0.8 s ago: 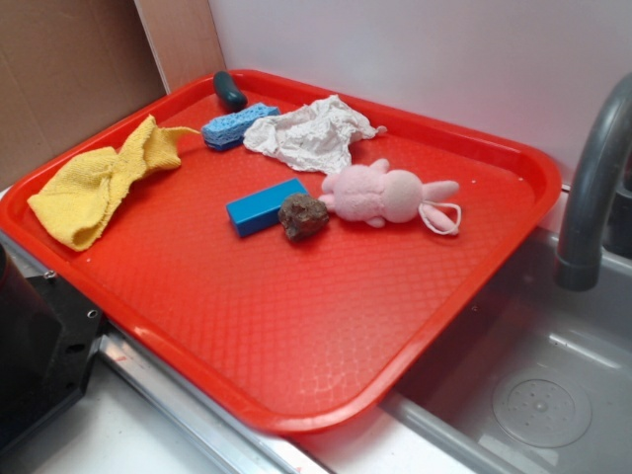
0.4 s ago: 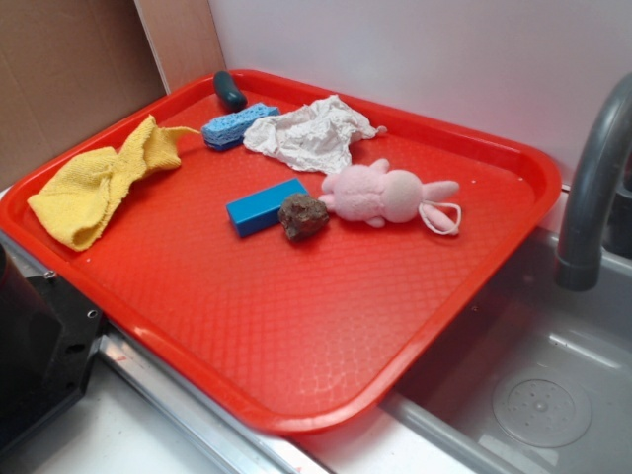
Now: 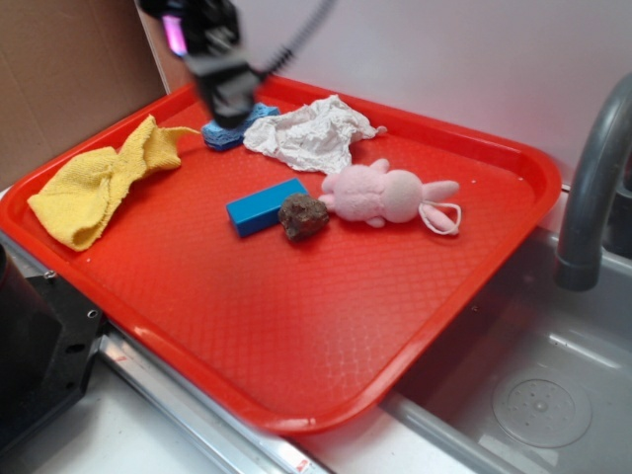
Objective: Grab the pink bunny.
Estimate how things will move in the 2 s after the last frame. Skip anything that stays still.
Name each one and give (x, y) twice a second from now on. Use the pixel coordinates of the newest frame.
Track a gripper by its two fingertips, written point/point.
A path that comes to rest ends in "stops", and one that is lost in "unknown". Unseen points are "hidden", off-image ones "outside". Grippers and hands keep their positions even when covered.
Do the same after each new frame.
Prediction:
pink plush bunny: (383, 196) (383, 196) (373, 194) (321, 148) (135, 38)
brown rock: (303, 216) (303, 216) (299, 220) (276, 229) (269, 232)
blue rectangular block: (268, 206) (268, 206) (268, 206) (258, 208) (255, 208)
robot's right gripper: (203, 52)/(237, 99) (372, 138)/(389, 199) (367, 183)/(382, 230) (321, 155)/(339, 190) (140, 28)/(177, 48)

